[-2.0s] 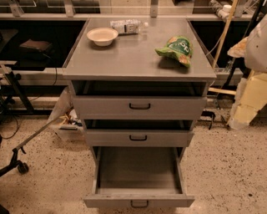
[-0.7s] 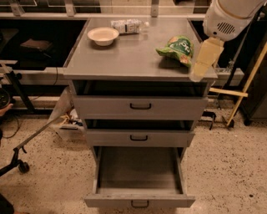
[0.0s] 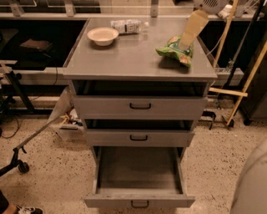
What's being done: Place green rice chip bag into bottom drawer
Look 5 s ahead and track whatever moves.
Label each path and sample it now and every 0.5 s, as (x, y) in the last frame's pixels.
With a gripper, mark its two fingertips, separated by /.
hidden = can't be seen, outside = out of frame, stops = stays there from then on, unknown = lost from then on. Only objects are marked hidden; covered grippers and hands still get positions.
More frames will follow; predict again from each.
robot gripper with yellow fingers: (183, 49)/(182, 46) (183, 41)/(182, 38) (175, 38)/(175, 36) (168, 36)/(169, 34) (164, 41)/(165, 37) (161, 48)/(163, 43) (158, 55)/(160, 48) (158, 55)/(161, 49) (160, 55)/(163, 48) stops

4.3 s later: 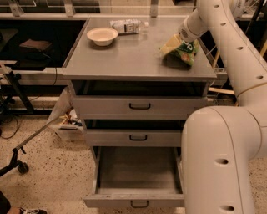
green rice chip bag: (181, 50) (182, 50) (182, 49) (182, 49) (179, 49) (179, 50) (178, 49) (180, 48) (191, 36) (195, 36) (200, 36)
robot gripper with yellow fingers: (160, 55)/(163, 48) (161, 56)/(164, 49) (161, 57)/(164, 49) (159, 59)/(162, 49) (149, 60)/(155, 50) (149, 61)/(155, 51) (150, 61)/(157, 51) (162, 52)/(167, 45) (176, 35)/(179, 31) (181, 33)/(183, 29) (185, 31)/(187, 27)

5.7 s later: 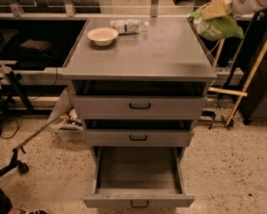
green rice chip bag: (217, 23) (237, 11) (240, 10) (226, 34) (215, 70) (207, 102) (204, 111) (189, 129) (176, 154) (167, 169) (165, 165)
robot gripper with yellow fingers: (202, 15)/(202, 13) (220, 0)/(220, 0) (223, 0)/(223, 0) (210, 19)/(210, 17) (202, 60)/(202, 56) (195, 92)/(196, 88) (192, 100)/(194, 97) (179, 119)/(180, 116) (167, 145)/(169, 142) (159, 161)/(161, 159) (159, 157)/(161, 155)

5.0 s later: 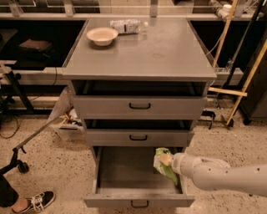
green rice chip bag: (165, 165) (160, 168) (157, 174) (154, 179) (152, 182) (151, 183) (151, 183) (150, 184) stops
robot gripper with yellow fingers: (159, 157)/(161, 155) (154, 162)/(156, 159) (151, 166)/(153, 164) (149, 172)/(151, 170) (147, 174)/(149, 172) (146, 175)/(148, 173) (146, 175)/(148, 173) (143, 174)/(147, 175) (140, 172)/(146, 175) (140, 167)/(145, 171) (141, 153)/(146, 159)

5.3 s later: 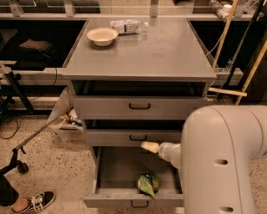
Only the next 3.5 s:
robot gripper with yellow fingers: (141, 145)/(146, 150) (142, 140)/(147, 146) (144, 136)/(149, 143) (151, 113)/(154, 119) (154, 105)/(156, 112) (156, 110)/(158, 115) (169, 127)/(171, 129) (175, 125)/(177, 127)

